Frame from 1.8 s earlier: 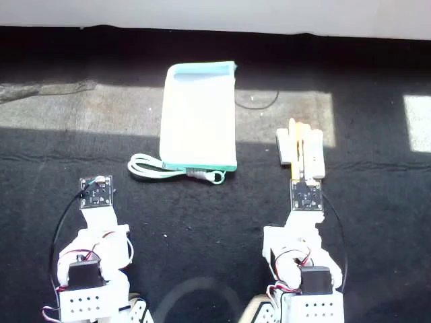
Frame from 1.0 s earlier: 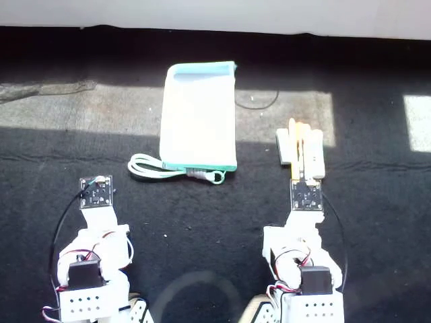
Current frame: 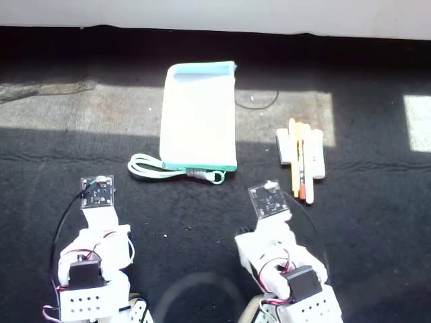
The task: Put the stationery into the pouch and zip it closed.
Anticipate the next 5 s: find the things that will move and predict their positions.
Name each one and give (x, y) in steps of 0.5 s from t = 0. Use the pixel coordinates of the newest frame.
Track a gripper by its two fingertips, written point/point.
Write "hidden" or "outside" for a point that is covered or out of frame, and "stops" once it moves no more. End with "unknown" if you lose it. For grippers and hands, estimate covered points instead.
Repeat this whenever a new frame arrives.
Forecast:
white mesh pouch with teal zipper: (199, 116) (199, 116) (199, 116) (199, 116) (199, 116) (197, 108) (196, 106) stops
right gripper: (255, 219)/(261, 217) (233, 170)/(238, 168) (236, 154)/(242, 151) (211, 177)/(220, 170) (179, 183)/(195, 171) (168, 168)/(189, 155) (168, 167)/(188, 153) (171, 169)/(188, 154) (171, 170)/(187, 155) (165, 170)/(179, 156) (169, 167)/(177, 158)

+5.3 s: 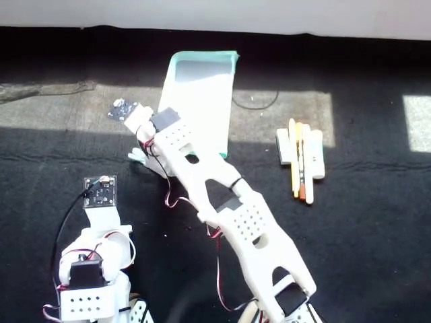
white mesh pouch with teal zipper: (196, 104) (196, 104) (195, 111) (197, 114) (197, 114) (197, 114) (196, 113) (199, 114) (211, 139) (200, 174) (175, 186)
left gripper: (110, 223)/(104, 224) (110, 223)/(104, 224) (110, 223)/(104, 224) (110, 223)/(104, 224) (110, 223)/(104, 224) (110, 223)/(104, 224) (110, 223)/(104, 224) (113, 215)/(105, 213) (104, 188)/(88, 187) (98, 153)/(63, 155) (127, 149)/(88, 144)
right gripper: (172, 166)/(177, 160) (184, 165)/(189, 161) (210, 208)/(217, 203) (220, 210)/(234, 200) (217, 196)/(238, 182) (213, 185)/(236, 175) (218, 179)/(229, 175) (223, 150)/(230, 146) (227, 120)/(234, 116) (212, 126)/(218, 121) (189, 142)/(195, 137)

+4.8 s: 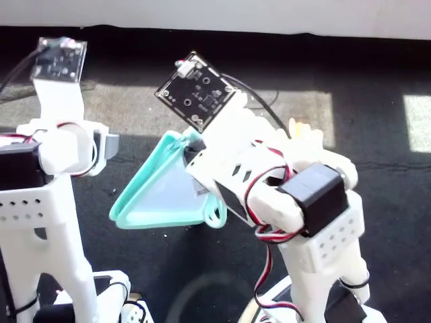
white mesh pouch with teal zipper: (171, 187) (181, 176) (189, 140) (184, 140) (173, 141) (162, 143) (161, 144) (160, 140) (166, 137) (174, 146) (166, 151)
left gripper: (115, 143)/(73, 143) (147, 160)/(111, 149) (178, 178)/(145, 162) (170, 159)/(136, 146) (154, 130)/(115, 127) (137, 102)/(94, 108) (156, 81)/(102, 83) (164, 85)/(117, 85) (165, 81)/(118, 83) (164, 106)/(125, 99) (151, 115)/(119, 105)
right gripper: (189, 145)/(195, 140) (190, 128)/(197, 123) (195, 86)/(202, 81) (205, 95)/(211, 91) (194, 109)/(200, 105) (182, 122)/(189, 118) (181, 124)/(188, 119) (181, 123)/(187, 118) (192, 117)/(199, 112) (190, 106)/(197, 102) (182, 115)/(189, 111)

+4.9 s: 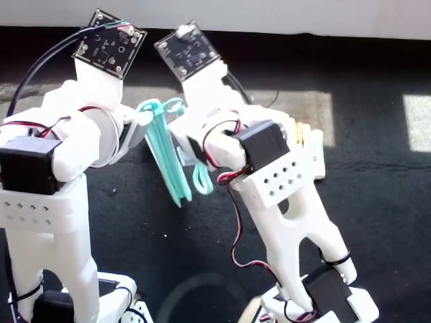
white mesh pouch with teal zipper: (166, 151) (162, 151) (155, 148) (159, 145) (185, 108) (209, 140) (208, 148) (207, 155) (210, 158) (220, 152) (218, 153)
left gripper: (152, 116)/(118, 106) (150, 110)/(122, 99) (164, 105)/(137, 96) (156, 114)/(145, 108) (160, 121)/(151, 118) (142, 127)/(126, 121) (159, 147)/(141, 136) (176, 167)/(155, 151) (192, 176)/(168, 156) (206, 167)/(178, 149) (185, 162)/(154, 146)
right gripper: (182, 114)/(189, 110) (182, 120)/(189, 116) (186, 131)/(193, 127) (197, 88)/(204, 85) (220, 49)/(228, 45) (232, 75)/(240, 71) (231, 94)/(238, 90) (229, 113)/(236, 110) (227, 122)/(233, 118) (222, 116)/(229, 112) (217, 118)/(224, 114)

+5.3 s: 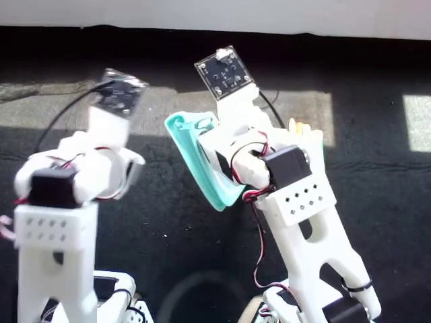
white mesh pouch with teal zipper: (205, 160) (206, 161) (206, 161) (206, 161) (205, 158) (205, 158) (204, 155) (206, 147) (212, 132) (222, 132) (225, 134)
left gripper: (141, 163)/(108, 149) (158, 121)/(118, 110) (174, 96)/(136, 89) (177, 122)/(146, 104) (172, 121)/(147, 104) (175, 117)/(150, 101) (178, 116)/(157, 101) (178, 112)/(169, 105) (168, 112)/(161, 109) (173, 123)/(166, 120) (176, 118)/(170, 116)
right gripper: (213, 127)/(220, 122) (213, 128)/(220, 124) (213, 128)/(220, 124) (213, 128)/(220, 124) (213, 128)/(220, 124) (213, 128)/(220, 124) (213, 128)/(220, 124) (226, 130)/(233, 126) (279, 133)/(285, 129) (311, 123)/(317, 119) (304, 133)/(312, 129)

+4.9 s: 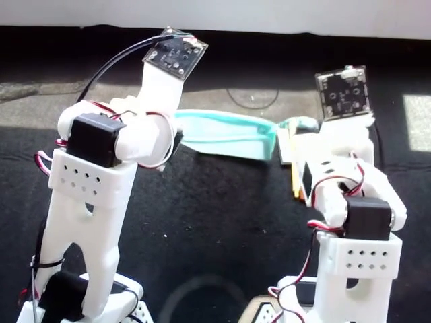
white mesh pouch with teal zipper: (226, 135) (225, 133) (182, 132) (139, 130) (161, 127) (166, 126) stops
left gripper: (175, 122)/(168, 120) (182, 102)/(175, 99) (139, 109)/(132, 107) (96, 117)/(90, 116) (120, 111)/(114, 110) (125, 110)/(119, 109) stops
right gripper: (312, 127)/(319, 123) (269, 159)/(286, 152) (279, 144)/(302, 140) (289, 129)/(317, 129) (282, 138)/(309, 134) (279, 141)/(302, 134) (276, 139)/(299, 129) (273, 145)/(294, 133) (276, 147)/(291, 138) (277, 146)/(290, 137) (277, 140)/(291, 132)

